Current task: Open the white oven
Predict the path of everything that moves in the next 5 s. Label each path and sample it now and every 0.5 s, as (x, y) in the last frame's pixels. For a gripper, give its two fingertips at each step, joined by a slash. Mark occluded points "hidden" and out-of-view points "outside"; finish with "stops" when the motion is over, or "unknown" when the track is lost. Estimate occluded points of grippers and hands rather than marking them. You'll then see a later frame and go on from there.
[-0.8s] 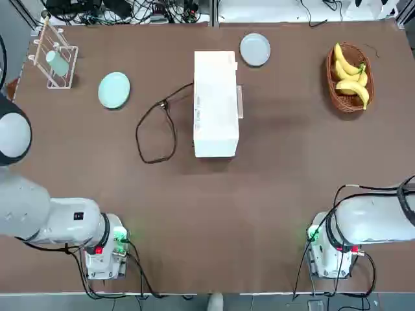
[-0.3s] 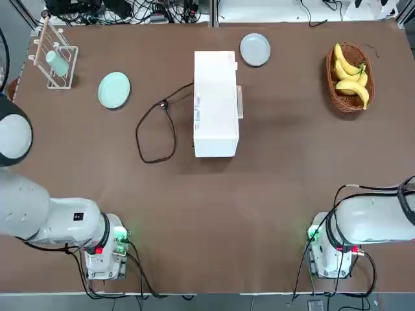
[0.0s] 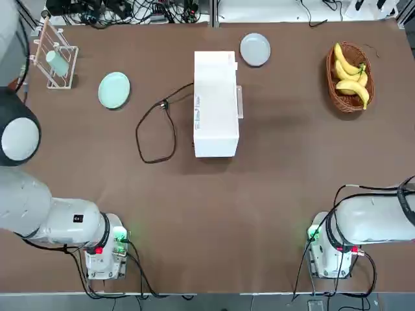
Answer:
white oven door: (238, 108) (238, 108) (238, 108) (238, 108) (238, 108) (238, 108) (238, 108) (243, 110) (249, 117) (250, 122) (250, 122)
left gripper: outside (154, 30)/(152, 30) (185, 68)/(183, 68) (200, 92)/(197, 92) (204, 100)/(202, 100) (204, 100)/(202, 100) (204, 100)/(202, 100) (204, 100)/(202, 100) (204, 100)/(202, 100) (193, 78)/(190, 78) (173, 44)/(171, 44)
right gripper: outside (320, 32)/(323, 34) (268, 71)/(270, 73) (248, 98)/(250, 100) (244, 97)/(247, 98) (241, 102)/(244, 104) (240, 104)/(242, 106) (249, 107)/(251, 109) (266, 110)/(268, 112) (290, 93)/(293, 94) (319, 61)/(322, 63)

